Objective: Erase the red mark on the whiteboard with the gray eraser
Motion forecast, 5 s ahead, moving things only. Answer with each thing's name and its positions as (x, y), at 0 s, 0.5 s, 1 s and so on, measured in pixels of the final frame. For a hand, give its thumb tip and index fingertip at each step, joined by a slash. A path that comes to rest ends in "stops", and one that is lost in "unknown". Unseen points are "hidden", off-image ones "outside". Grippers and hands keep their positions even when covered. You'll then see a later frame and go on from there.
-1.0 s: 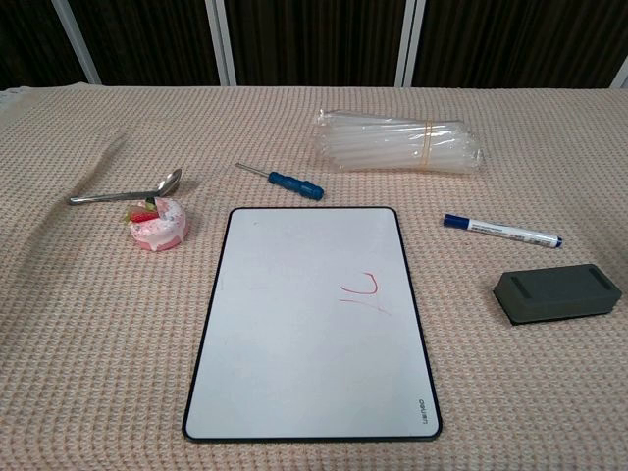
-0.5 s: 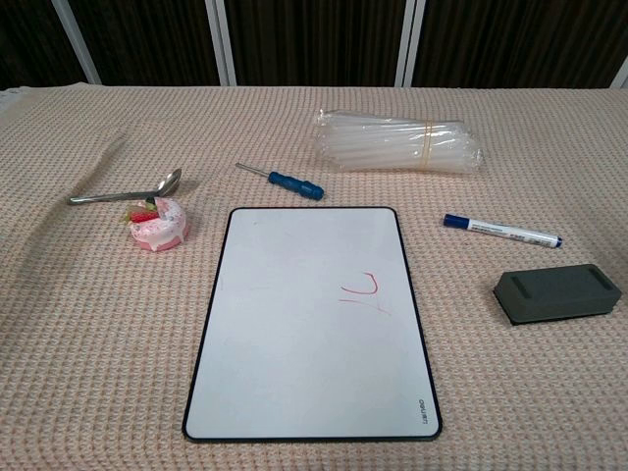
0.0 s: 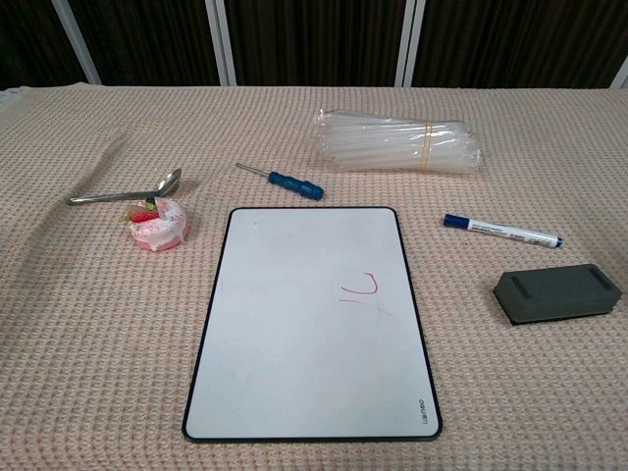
gray eraser: (556, 293) (556, 293) (556, 293) (556, 293) (556, 293) (556, 293) (546, 281) (473, 250) (369, 241) (341, 257) (354, 284)
five-fingered robot hand: outside outside (618, 285)/(550, 209) (577, 306)/(513, 239) (575, 310)/(527, 260) (571, 311)/(532, 272) (554, 295)/(524, 260) (481, 263)/(451, 231) (373, 255)/(349, 221) (343, 269)/(324, 236) (358, 299)/(334, 263)

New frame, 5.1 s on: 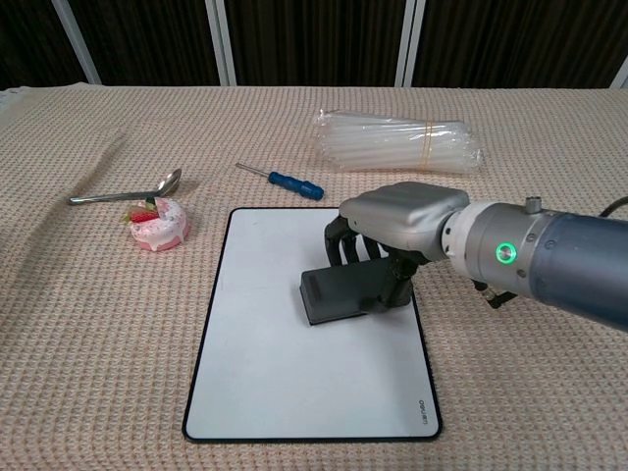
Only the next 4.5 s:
gray eraser: (356, 289) (374, 330) (371, 284) (389, 247) (400, 282) (489, 287) (536, 267) (547, 268) stops
five-fingered robot hand: (361, 305)/(337, 269) (385, 346)/(354, 307) (375, 300)/(351, 265) (391, 261)/(371, 229) (405, 298)/(381, 263) (498, 301)/(465, 267) (541, 282)/(513, 246) (564, 282)/(496, 187) (626, 186)/(588, 104) outside

